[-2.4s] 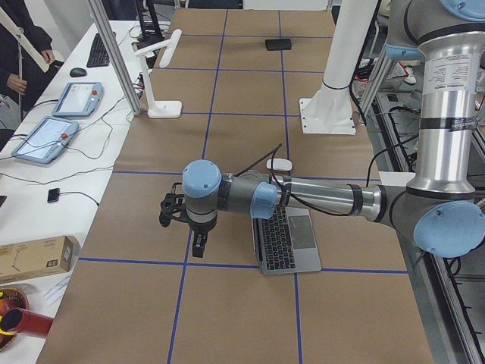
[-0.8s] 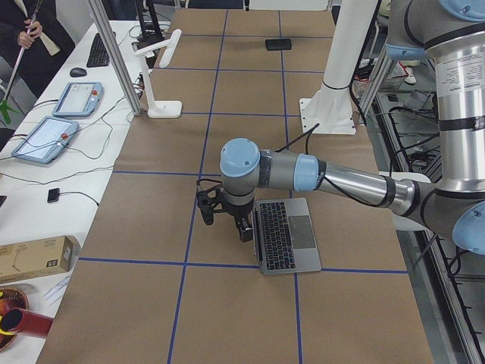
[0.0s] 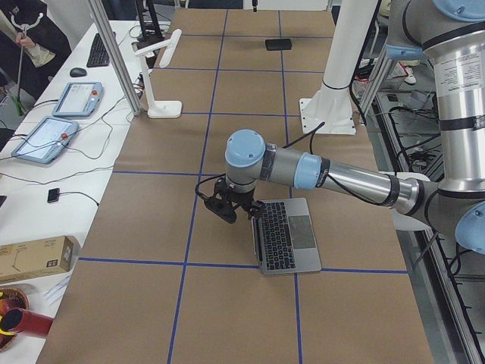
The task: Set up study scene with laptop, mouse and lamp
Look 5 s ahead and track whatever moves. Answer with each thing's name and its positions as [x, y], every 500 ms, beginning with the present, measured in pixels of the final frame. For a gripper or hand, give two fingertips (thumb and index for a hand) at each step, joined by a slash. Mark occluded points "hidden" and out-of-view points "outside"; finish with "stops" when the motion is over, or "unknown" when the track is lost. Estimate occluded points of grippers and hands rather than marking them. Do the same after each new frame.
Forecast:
grey open laptop: [283, 236] [283, 236] [283, 236] [283, 236] [275, 232] [266, 228] [253, 215] [234, 186] [227, 160] [224, 142] [219, 129]
long reacher stick: [20, 67] [20, 71] [20, 76] [26, 86] [22, 83] [18, 79] [16, 76] [17, 76] stops
human hand on the left: [23, 35]/[26, 40] [23, 43]/[25, 48] [23, 51]/[24, 56] [30, 60]/[30, 66] [27, 67]/[28, 72] [23, 73]/[25, 78] [21, 78]/[23, 82] stops
human hand on the right: [26, 38]/[20, 42] [26, 45]/[20, 50] [26, 53]/[21, 57] [32, 62]/[28, 67] [35, 63]/[32, 68] [38, 64]/[35, 68] [40, 64]/[37, 67] outside [36, 61]/[33, 64] stops
robot's left gripper: [249, 218]/[226, 202] [252, 214]/[227, 203] [254, 213]/[230, 205] [260, 218]/[236, 212] [264, 223]/[244, 219] [248, 212]/[246, 212] [229, 188]/[227, 187] [210, 158]/[209, 157] [205, 131]/[204, 131] [205, 108]/[204, 108] [200, 93]/[199, 93]

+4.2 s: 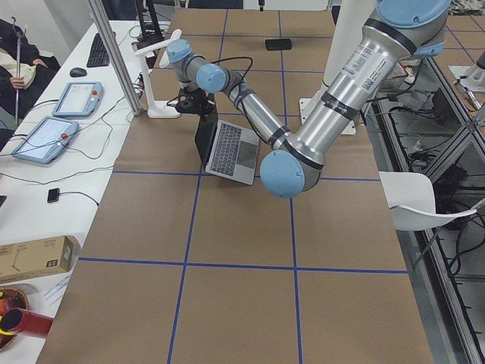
grey open laptop: [227, 149] [222, 136] [216, 123] [214, 116] stops
human hand on the right: [36, 61]/[33, 64] [37, 62]/[34, 65] [37, 62]/[34, 65] [37, 63]/[34, 66] [37, 63]/[34, 66] [37, 63]/[34, 66] outside outside outside outside [16, 37]/[13, 42]
robot's left gripper: [206, 120]/[204, 120] [204, 101]/[202, 101] [198, 90]/[197, 89] [199, 90]/[197, 90] [203, 94]/[201, 93] [206, 91]/[196, 87] [219, 95]/[204, 85] [223, 112]/[212, 98] [224, 128]/[220, 113] [216, 157]/[217, 141] [213, 181]/[219, 163]
robot's right gripper: [262, 12]/[264, 7] [262, 12]/[264, 7] [262, 12]/[264, 7] [262, 12]/[263, 7] [262, 12]/[263, 7] [261, 12]/[263, 7] [260, 12]/[262, 6] [258, 11]/[260, 6] [259, 14]/[261, 9] [261, 19]/[264, 13] [262, 25]/[264, 20]

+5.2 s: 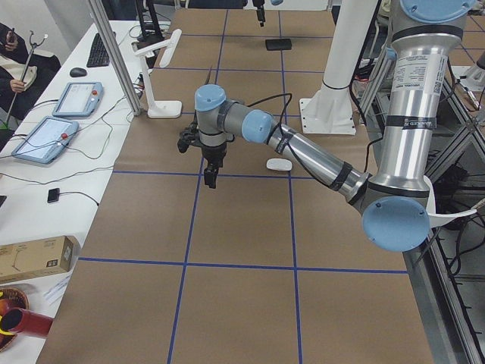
black mouse pad: [278, 44] [278, 44] [278, 44] [278, 44] [278, 44] [278, 45] [275, 47] [270, 52] [262, 55] [253, 57] [243, 60]
robot's left gripper: [213, 187]/[220, 168] [211, 193]/[220, 174] [211, 198]/[221, 179] [209, 202]/[219, 182] [207, 204]/[217, 183] [207, 204]/[217, 183] [206, 205]/[216, 184] [203, 207]/[213, 185] [200, 207]/[210, 185] [195, 209]/[206, 187] [192, 210]/[205, 189]
robot's right gripper: [263, 27]/[264, 23] [267, 34]/[267, 30] [270, 41]/[270, 37] [270, 43]/[270, 40] [270, 43]/[270, 41] [271, 44]/[271, 43] [269, 43]/[269, 43] [264, 46]/[264, 46] [254, 51]/[254, 51] [240, 55]/[240, 55] [234, 56]/[234, 56]

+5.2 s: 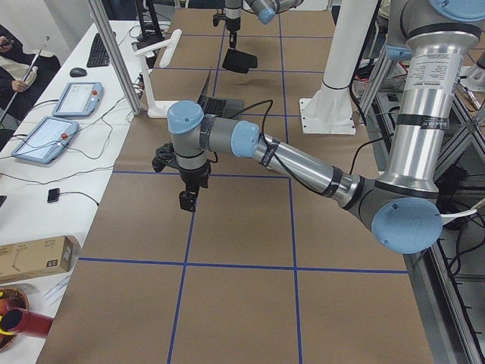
black mouse pad: [239, 61] [237, 59] [234, 63] [232, 77] [231, 82] stops
robot's left gripper: [192, 210]/[204, 189] [192, 210]/[204, 188] [192, 210]/[204, 188] [192, 210]/[204, 188] [190, 206]/[201, 183] [193, 193]/[200, 172] [210, 175]/[214, 156] [229, 165]/[231, 149] [244, 164]/[246, 149] [257, 166]/[260, 153] [269, 170]/[272, 156]
robot's right gripper: [234, 54]/[234, 54] [232, 52]/[232, 52] [228, 52]/[228, 52] [226, 54]/[227, 48] [227, 55]/[228, 46] [232, 56]/[232, 46] [238, 52]/[237, 42] [243, 44]/[240, 34] [246, 38]/[242, 28] [249, 31]/[244, 22] [249, 30]/[245, 21]

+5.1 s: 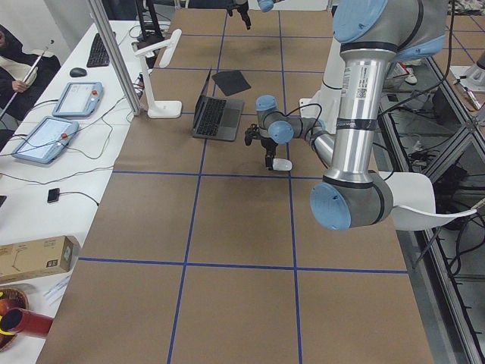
white computer mouse: [279, 165] [279, 165] [279, 165] [279, 162] [280, 160] [274, 144] [267, 125] [260, 107] [253, 93] [245, 80] [242, 78]
robot's left gripper: [270, 170]/[273, 156] [277, 170]/[280, 156] [279, 175]/[281, 161] [280, 172]/[281, 163] [280, 168]/[282, 160] [276, 148]/[277, 139] [268, 126]/[269, 117] [263, 113]/[263, 105] [257, 96]/[256, 88] [247, 86]/[246, 78] [238, 82]/[236, 74]
robot's right gripper: [249, 30]/[245, 21] [249, 30]/[244, 21] [249, 29]/[244, 21] [249, 29]/[244, 20] [249, 29]/[244, 20] [249, 29]/[244, 20] [249, 27]/[245, 18] [249, 21]/[245, 13] stops

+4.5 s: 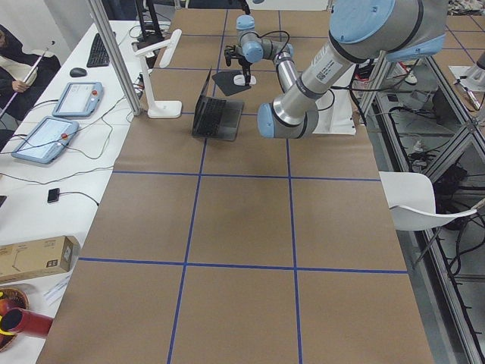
robot's left gripper: [247, 86]/[246, 78] [237, 82]/[236, 74] [235, 82]/[233, 74] [241, 84]/[240, 76] [244, 83]/[241, 73] [242, 79]/[240, 68] [240, 90]/[239, 76] [234, 108]/[236, 94] [214, 130]/[219, 116] [197, 164]/[205, 148] [178, 204]/[190, 184]
robot's right gripper: [249, 19]/[245, 12] [249, 19]/[245, 12] [250, 19]/[246, 12] [250, 20]/[246, 13] [250, 20]/[246, 13] [248, 19]/[244, 12] [243, 15]/[239, 8] [237, 12]/[236, 5] [235, 12]/[235, 4] stops

